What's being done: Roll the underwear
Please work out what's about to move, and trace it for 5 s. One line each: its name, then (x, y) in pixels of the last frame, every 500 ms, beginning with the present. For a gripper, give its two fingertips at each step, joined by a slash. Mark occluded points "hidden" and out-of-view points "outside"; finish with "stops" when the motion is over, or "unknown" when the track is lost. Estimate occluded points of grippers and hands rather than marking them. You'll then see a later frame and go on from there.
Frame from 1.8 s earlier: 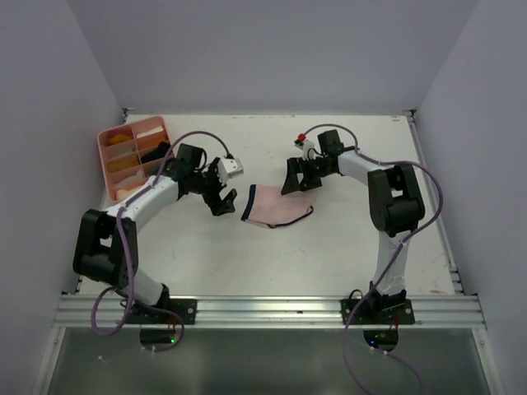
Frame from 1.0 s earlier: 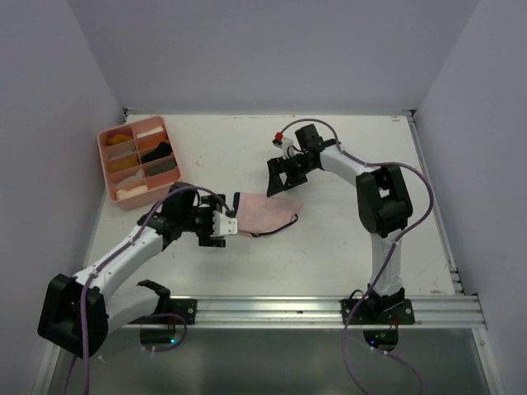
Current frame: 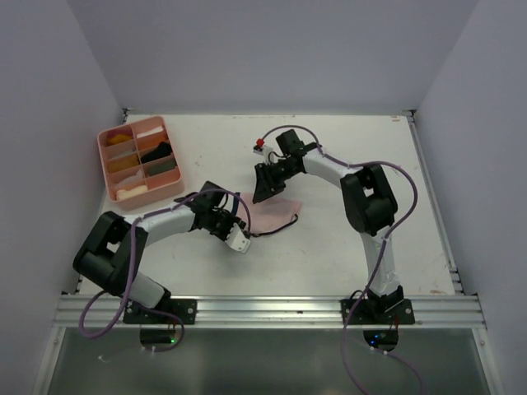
pink underwear with dark trim: (265, 213) (265, 214) (264, 219) (263, 232) (262, 238) (260, 241) (259, 243) (259, 241) (258, 240) (260, 241) (266, 240)
robot's left gripper: (240, 227)/(236, 234) (239, 229)/(237, 233) (236, 237)/(236, 237) (227, 254)/(227, 254) (238, 241)/(238, 241) (237, 232)/(237, 232) (237, 232)/(237, 232) (241, 223)/(241, 223) (242, 222)/(242, 222) (244, 225)/(244, 225) (254, 212)/(246, 233)
robot's right gripper: (253, 202)/(258, 201) (253, 214)/(257, 213) (253, 219)/(257, 218) (248, 215)/(252, 214) (246, 228)/(249, 227) (246, 230)/(249, 229) (241, 216)/(244, 215) (244, 224)/(246, 224) (244, 225)/(246, 225) (250, 215)/(256, 214) (270, 214)/(275, 215)

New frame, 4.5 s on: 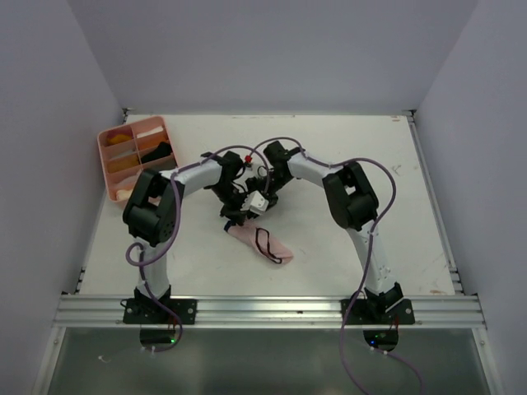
robot's left gripper: (243, 225)/(243, 225) (253, 213)/(246, 233) (250, 210)/(241, 233) (249, 200)/(242, 221) (250, 203)/(245, 217) (250, 206)/(247, 214) (248, 213)/(248, 213) (250, 210)/(250, 210) (249, 202)/(249, 202) (253, 206)/(253, 206) (254, 206)/(254, 206)
robot's right gripper: (249, 217)/(254, 216) (270, 212)/(275, 213) (268, 216)/(271, 216) (265, 206)/(266, 206) (266, 213)/(271, 213) (261, 207)/(263, 207) (261, 211)/(263, 212) (260, 212)/(262, 212) (260, 212)/(262, 212) (266, 206)/(269, 206) (264, 209)/(267, 210)

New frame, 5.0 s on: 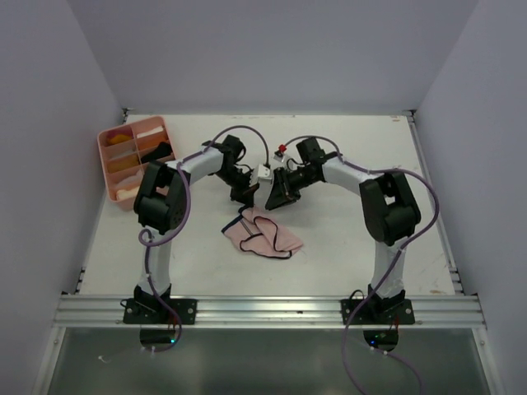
pink underwear with dark trim: (261, 234) (261, 232) (261, 231) (262, 231) (263, 233) (263, 234) (264, 234) (265, 235) (265, 235) (267, 236) (270, 239)
robot's left gripper: (254, 206)/(254, 206) (254, 206)/(254, 206) (233, 181)/(229, 206) (233, 221)/(224, 238) (233, 229)/(229, 236) (235, 224)/(233, 228) (228, 237)/(227, 239) (231, 231)/(227, 236) (230, 227)/(226, 233) (231, 229)/(230, 230) (238, 220)/(238, 220)
robot's right gripper: (265, 207)/(268, 208) (257, 224)/(259, 226) (261, 228)/(264, 229) (260, 225)/(262, 226) (252, 207)/(254, 208) (256, 217)/(257, 218) (255, 218)/(257, 218) (256, 218)/(257, 219) (256, 219)/(257, 219) (257, 220)/(258, 221) (256, 224)/(256, 224)

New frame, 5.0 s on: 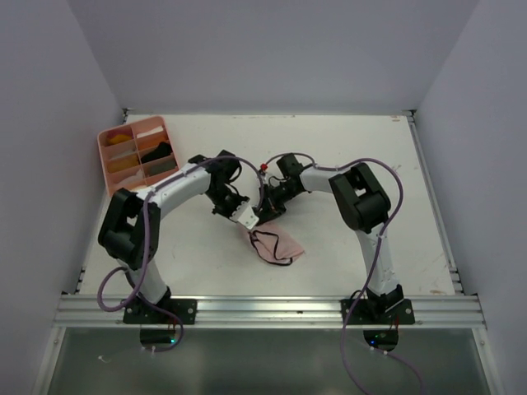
robot's left gripper: (238, 220)/(238, 220) (252, 212)/(252, 212) (255, 221)/(255, 221) (256, 222)/(256, 222) (256, 222)/(256, 222) (254, 220)/(254, 220) (254, 210)/(254, 210) (256, 212)/(256, 212) (256, 212)/(256, 212) (257, 212)/(257, 212) (248, 185)/(250, 208)
robot's right gripper: (256, 224)/(256, 224) (254, 228)/(255, 228) (254, 228)/(255, 228) (261, 223)/(262, 223) (263, 220)/(263, 220) (261, 224)/(261, 224) (261, 223)/(261, 224) (262, 223)/(263, 223) (272, 211)/(273, 212) (257, 229)/(259, 231) (261, 237)/(263, 238)

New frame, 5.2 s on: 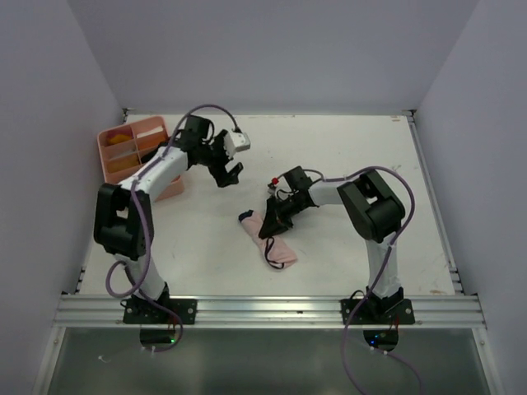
pink underwear with dark trim: (268, 240) (261, 228) (261, 229) (261, 229) (261, 228) (260, 227) (261, 226) (261, 225) (261, 223) (262, 218) (266, 212)
robot's left gripper: (230, 160)/(239, 183) (233, 177)/(240, 185) (251, 201)/(252, 201) (254, 206)/(254, 206) (252, 204)/(252, 204) (253, 204)/(253, 204) (249, 192)/(251, 193) (253, 181)/(254, 182) (245, 198)/(245, 198) (237, 218)/(238, 218) (239, 211)/(239, 211)
robot's right gripper: (259, 235)/(261, 237) (252, 222)/(256, 223) (251, 213)/(252, 214) (254, 222)/(255, 223) (249, 232)/(251, 232) (260, 245)/(262, 246) (265, 239)/(267, 239) (269, 230)/(270, 230) (280, 233)/(281, 233) (271, 188)/(273, 186) (294, 196)/(295, 195)

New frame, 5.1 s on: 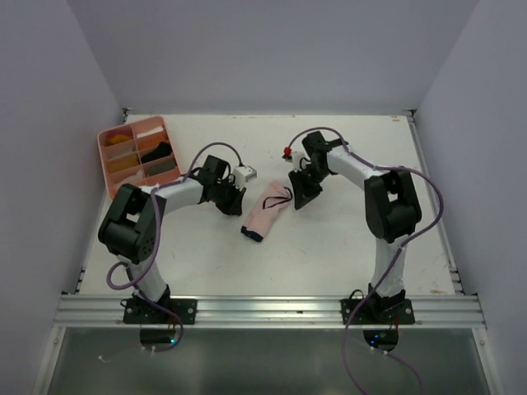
robot's left gripper: (241, 213)/(241, 213) (250, 228)/(250, 228) (256, 208)/(258, 211) (266, 215)/(268, 216) (266, 209)/(270, 211) (268, 210)/(271, 211) (269, 210)/(269, 210) (266, 204)/(268, 206) (263, 212)/(267, 214) (266, 214)/(269, 216) (270, 214)/(270, 214)
robot's right gripper: (296, 208)/(297, 208) (286, 199)/(287, 199) (287, 189)/(290, 188) (270, 184)/(271, 184) (269, 193)/(271, 192) stops

